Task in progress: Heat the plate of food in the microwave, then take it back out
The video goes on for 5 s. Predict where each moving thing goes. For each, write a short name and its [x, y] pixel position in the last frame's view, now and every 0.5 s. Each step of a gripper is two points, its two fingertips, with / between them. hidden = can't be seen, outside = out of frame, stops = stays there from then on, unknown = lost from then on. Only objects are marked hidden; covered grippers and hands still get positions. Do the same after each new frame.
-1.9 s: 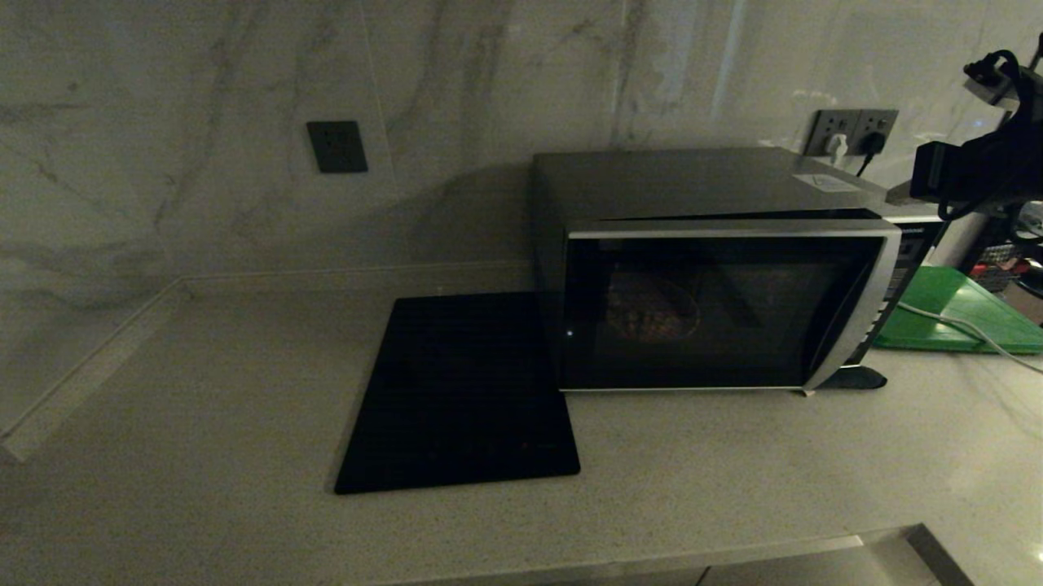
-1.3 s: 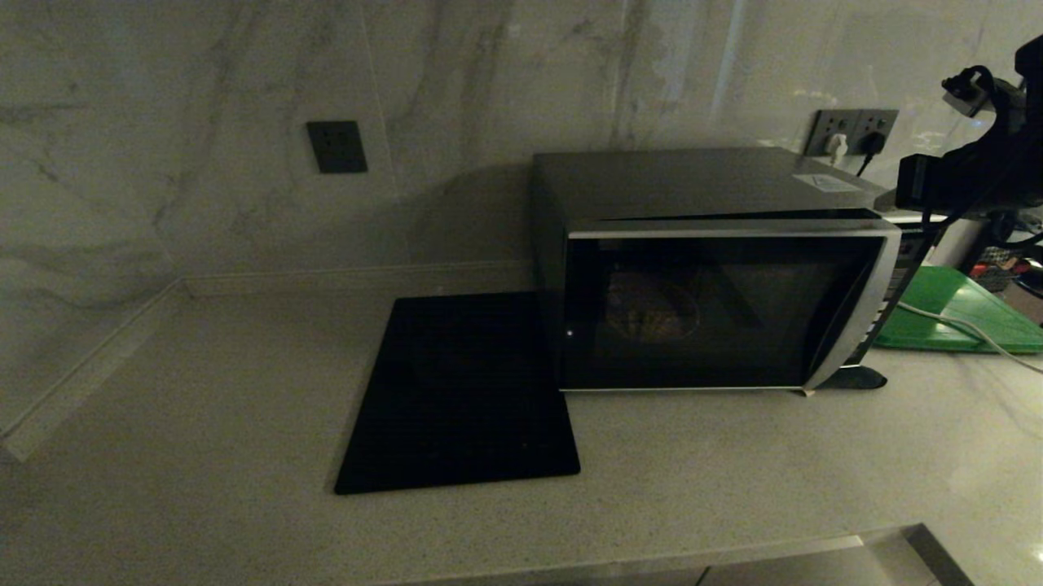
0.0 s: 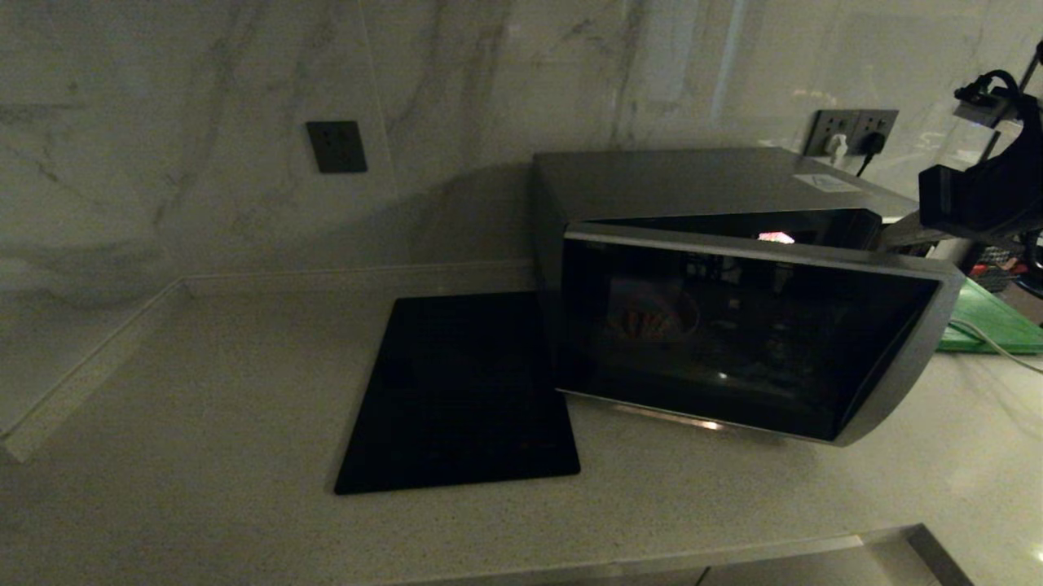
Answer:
microwave door: [753, 330] [764, 345] [767, 351] [770, 354] [776, 370] [772, 403] [742, 427] [683, 429] [624, 431] stops
robot's right gripper: [888, 240]/[890, 240] [907, 243]/[909, 244] [901, 257]/[903, 257] [887, 276]/[889, 277] [887, 303]/[889, 303] [909, 348]/[911, 349] [919, 352]/[919, 353] [864, 276]/[866, 278] [799, 307]/[801, 309] [766, 314]/[783, 331] [730, 317]/[772, 357]

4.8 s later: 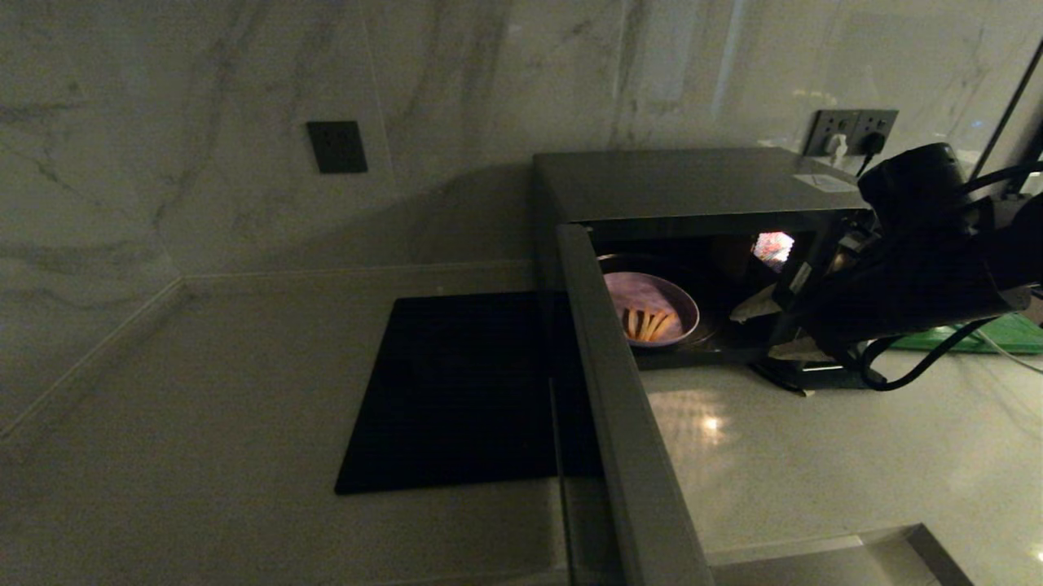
purple plate of fries: [642, 309] [642, 309] [642, 309] [642, 309] [642, 309] [644, 310] [645, 311] [642, 310] [638, 311] [642, 311] [665, 319]
robot's right gripper: [742, 314]/[778, 348] [713, 318]/[758, 362] [693, 321]/[735, 368] [678, 329]/[721, 374] [676, 337]/[719, 381] [682, 339]/[727, 383] [682, 337]/[727, 382] [687, 329]/[706, 348] [694, 334]/[695, 335] [699, 332]/[700, 333] [726, 335]/[727, 336]

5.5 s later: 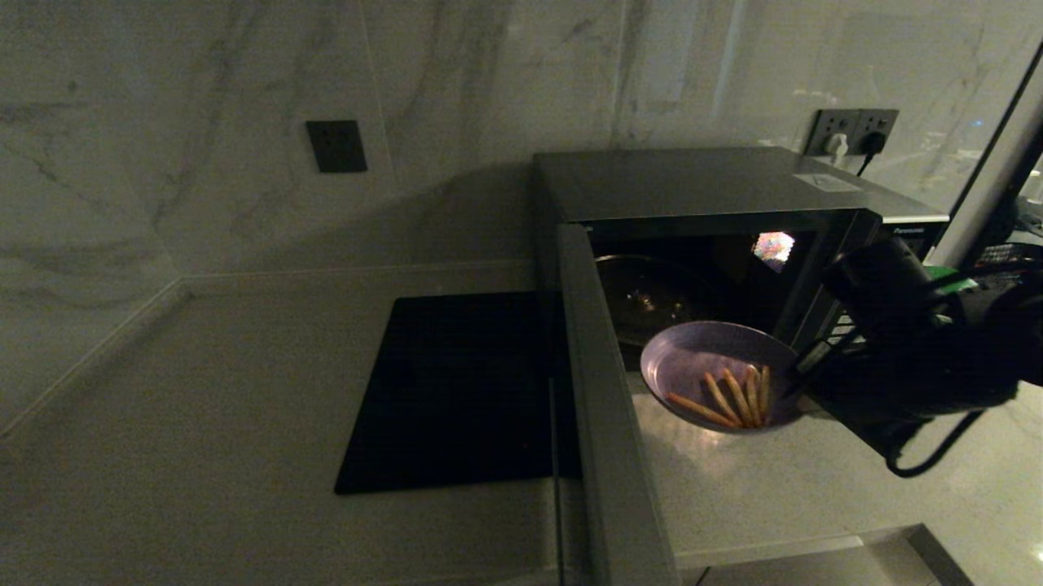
purple plate of fries: [725, 376] [869, 407] [1014, 438] [1026, 453] [1035, 456] [1038, 466] stops
robot's right gripper: [812, 401]/[813, 402] [1010, 472]/[1012, 474] outside outside outside outside outside [1029, 295]/outside [992, 172]/[995, 173] [871, 128]/[871, 131] [543, 306]/[546, 307]

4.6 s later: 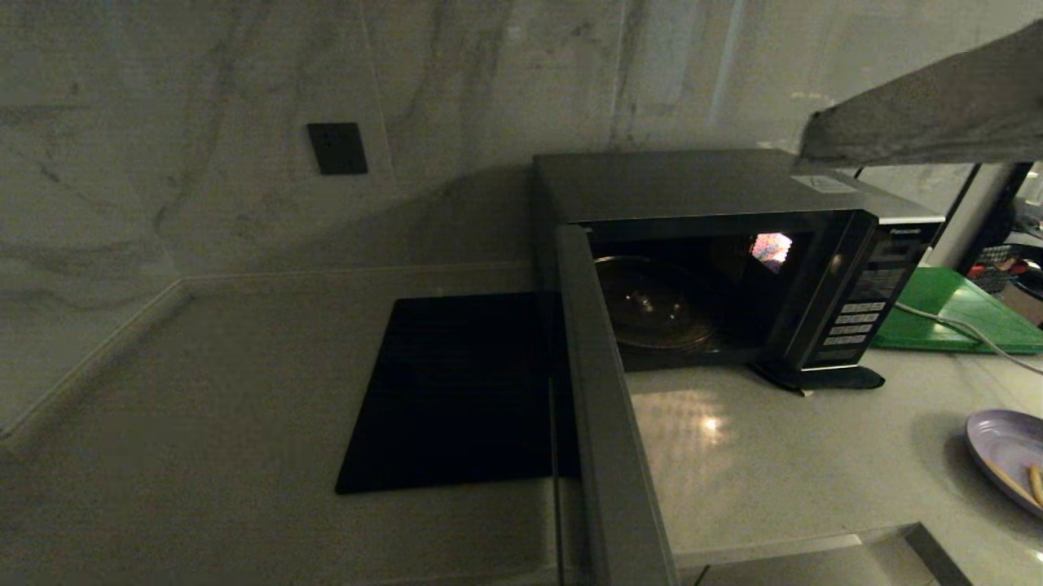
microwave door: [608, 431] [608, 431] [612, 431] [654, 438] [719, 438] [770, 420] [777, 375] [762, 346] [748, 331] [736, 318] [723, 308]
robot's right gripper: [810, 132]/[811, 136] [515, 343]/[518, 344] [552, 382]/[555, 382] [600, 359]/[603, 359] [653, 344]/[656, 345] [725, 328]/[728, 329] [806, 314]/[808, 315] [846, 299]/[849, 300] [842, 287]/[845, 289] [822, 263]/[824, 264] [811, 255]/[812, 256]

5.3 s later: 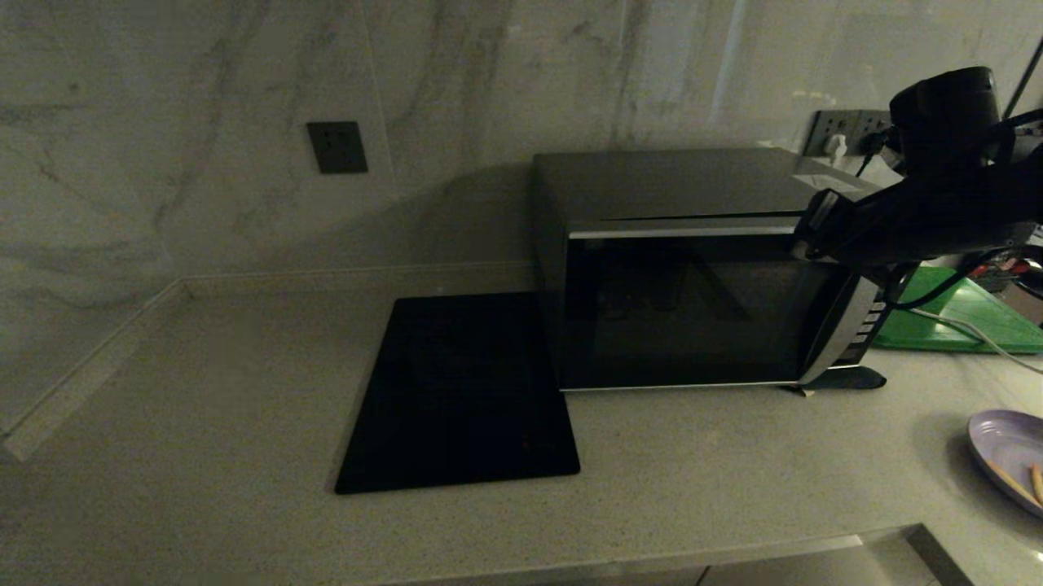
robot's right gripper: [804, 249]/[806, 250] [792, 243]/[794, 243] [797, 245]/[799, 246] [922, 254]/[924, 255] outside outside outside outside outside stops

